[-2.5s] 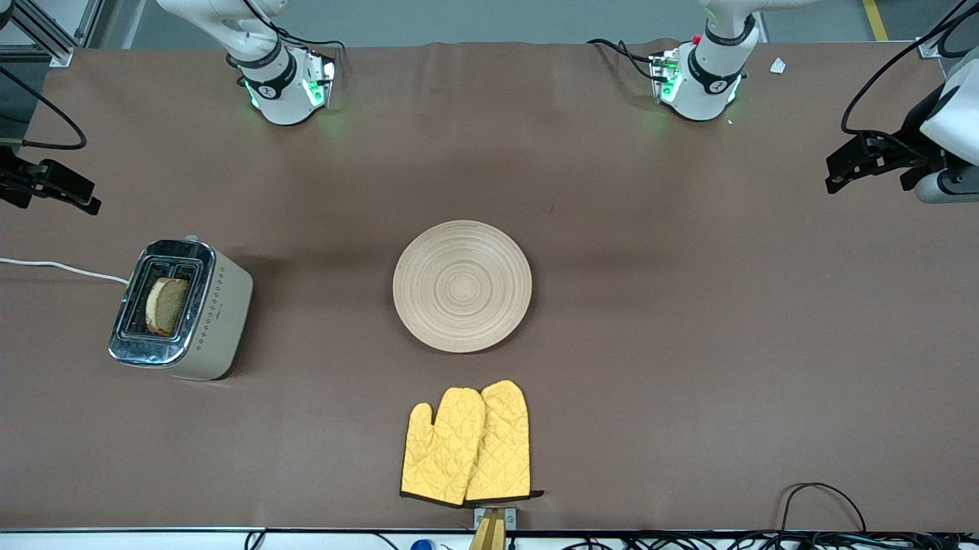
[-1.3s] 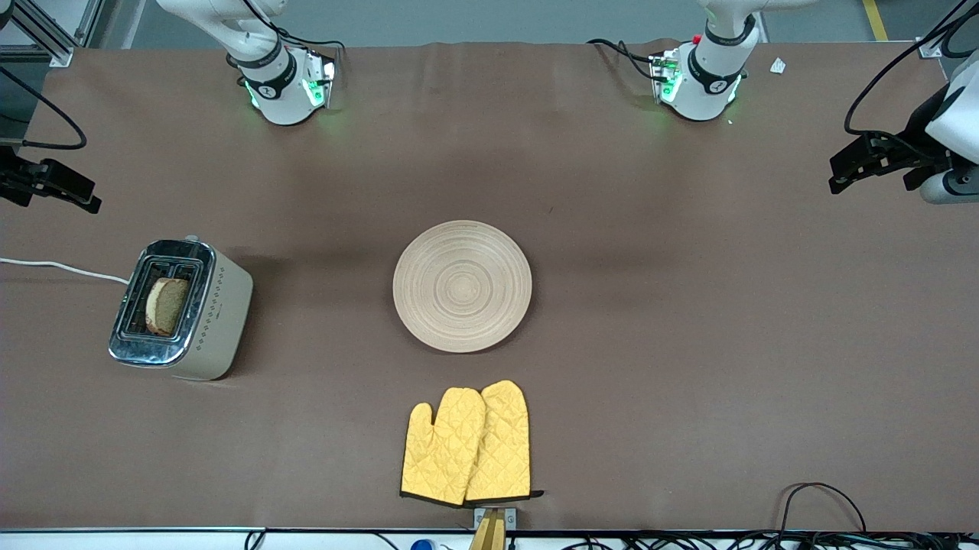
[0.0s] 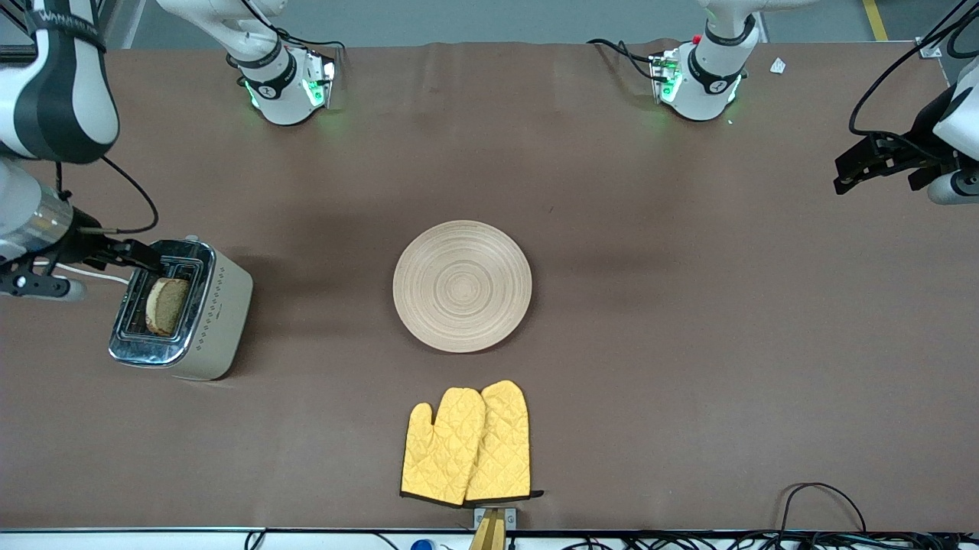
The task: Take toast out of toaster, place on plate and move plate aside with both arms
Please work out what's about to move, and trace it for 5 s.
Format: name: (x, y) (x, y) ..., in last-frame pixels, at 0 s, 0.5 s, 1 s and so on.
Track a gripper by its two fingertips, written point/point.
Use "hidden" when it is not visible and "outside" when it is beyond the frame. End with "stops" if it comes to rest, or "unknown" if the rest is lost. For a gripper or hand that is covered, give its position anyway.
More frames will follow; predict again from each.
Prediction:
slice of toast: (168, 307) (168, 307) (168, 307) (171, 294) (175, 273) (274, 274) (397, 280) (468, 280) (440, 289) (411, 290) (429, 281)
robot's right gripper: (106, 266)/(158, 271) (127, 293)/(172, 299) (148, 306)/(173, 308) (151, 300)/(156, 300) (138, 265)/(143, 265) (261, 268)/(265, 269) (385, 275)/(388, 275) (456, 269)/(459, 269) (426, 280)/(429, 280) (385, 285)/(387, 285) (405, 273)/(408, 273)

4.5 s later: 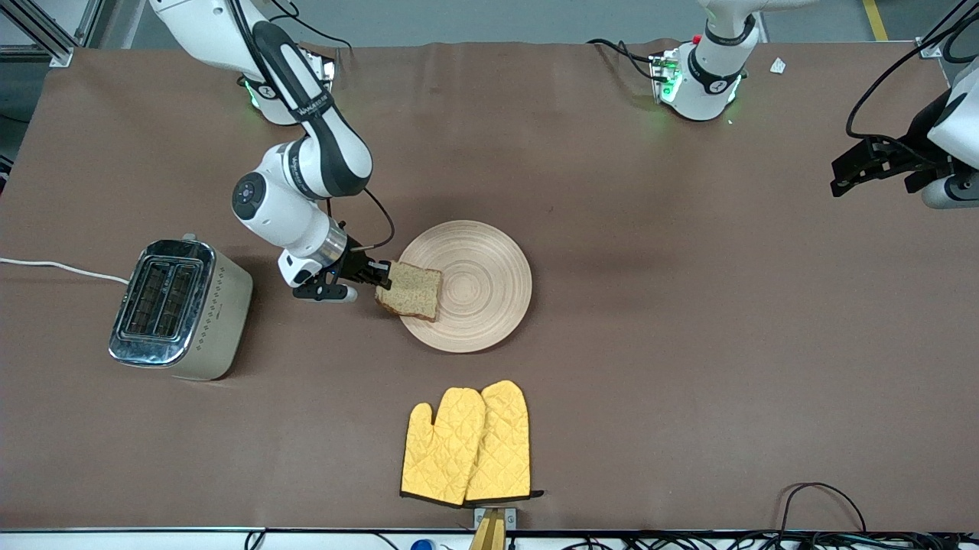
slice of toast: (410, 290) (428, 281) (432, 279) (440, 278) stops
robot's left gripper: (836, 191)/(904, 187) (836, 191)/(904, 188) (836, 192)/(904, 189) (834, 193)/(901, 190) (809, 207)/(870, 207) (762, 227)/(806, 231) (701, 274)/(733, 281) (628, 298)/(648, 304) (582, 295)/(594, 302) (551, 289)/(566, 296) (540, 282)/(552, 289)
robot's right gripper: (385, 286)/(388, 286) (405, 273)/(407, 273) (408, 272)/(411, 272) (414, 263)/(438, 264) (392, 268)/(422, 272) (322, 268)/(357, 266) (186, 239)/(234, 233) (46, 209)/(110, 211) outside/(52, 197) outside/(46, 198) outside/(61, 197)

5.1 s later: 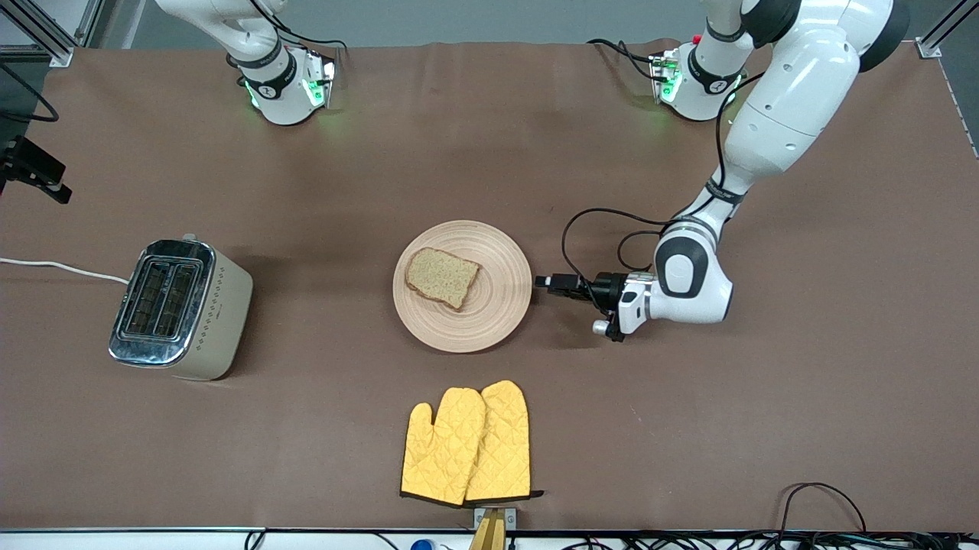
slice of toast: (442, 278) (442, 278) (442, 278) (439, 285) (459, 310) (521, 321) (603, 336) (653, 342) (704, 337) (709, 329) (711, 325)
round wooden plate: (462, 286) (462, 286) (462, 286) (462, 289) (482, 312) (547, 323) (632, 336) (682, 341) (735, 335) (736, 328) (737, 324)
robot's left gripper: (535, 281)/(547, 288) (521, 282)/(532, 287) (515, 279)/(523, 283) (518, 282)/(519, 283) (536, 301)/(538, 302) (611, 312)/(613, 313) (694, 322)/(695, 323) (745, 323)/(745, 324) (793, 313)/(793, 313) (788, 307)/(788, 308) (792, 303)/(792, 305)
robot's right gripper: outside/(65, 198) (13, 194)/(84, 194) (29, 179)/(98, 178) (32, 174)/(98, 177) (40, 174)/(102, 177) stops

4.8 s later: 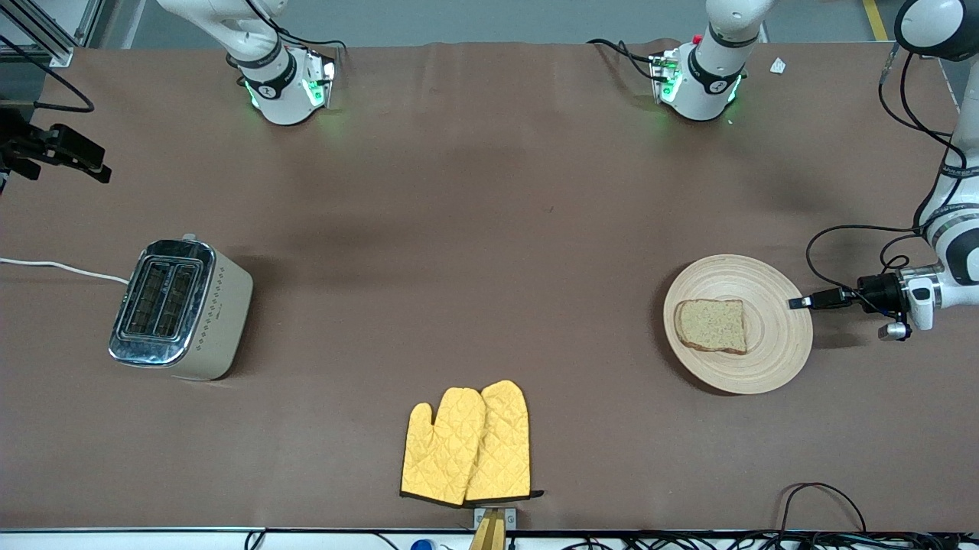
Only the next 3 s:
robot's left gripper: (791, 305)/(791, 306) (805, 306)/(806, 309) (837, 319)/(851, 323) (805, 297)/(847, 299) (809, 251)/(864, 251) (836, 244)/(897, 244) (829, 202)/(897, 201)

